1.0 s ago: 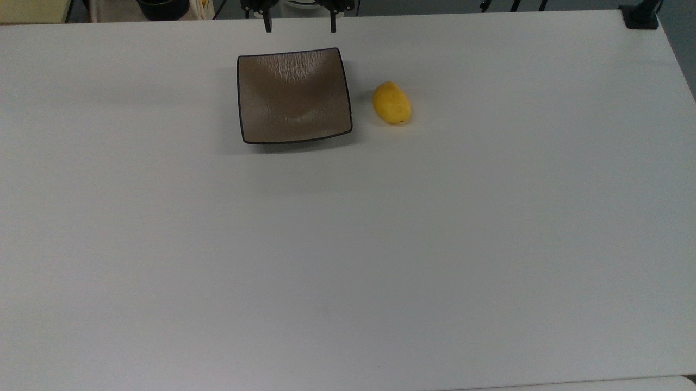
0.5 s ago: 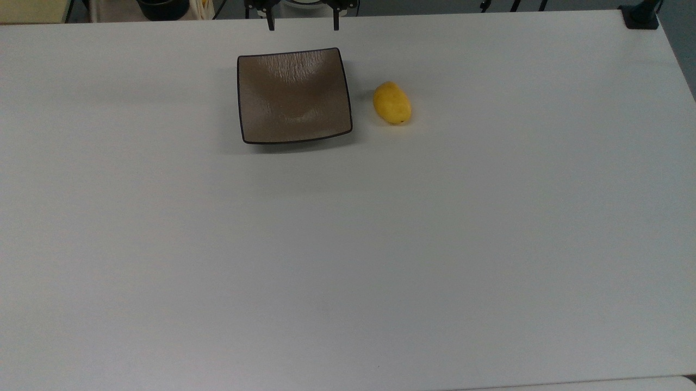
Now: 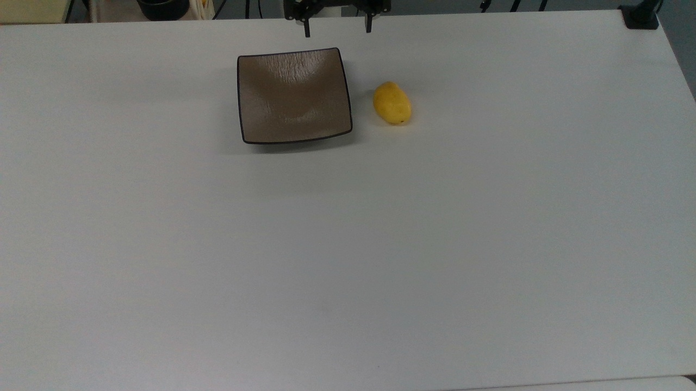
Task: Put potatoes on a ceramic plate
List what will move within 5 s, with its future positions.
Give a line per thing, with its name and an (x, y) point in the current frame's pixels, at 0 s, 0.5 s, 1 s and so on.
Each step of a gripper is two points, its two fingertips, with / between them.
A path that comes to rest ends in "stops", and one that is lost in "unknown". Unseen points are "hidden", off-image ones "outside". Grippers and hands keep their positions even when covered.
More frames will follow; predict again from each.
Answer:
yellow potato: (391, 103) (391, 103) (391, 103) (392, 103) (393, 103) (394, 100) (389, 87) (340, 86) (275, 92) (292, 99) (295, 98)
gripper: (312, 33)/(366, 29) (345, 63)/(394, 55) (366, 84)/(410, 73) (375, 99)/(416, 87) (375, 104)/(414, 92) (379, 105)/(407, 96) (371, 89)/(401, 82) (324, 86)/(356, 83) (314, 84)/(361, 81) (300, 60)/(349, 58) (280, 36)/(335, 35)

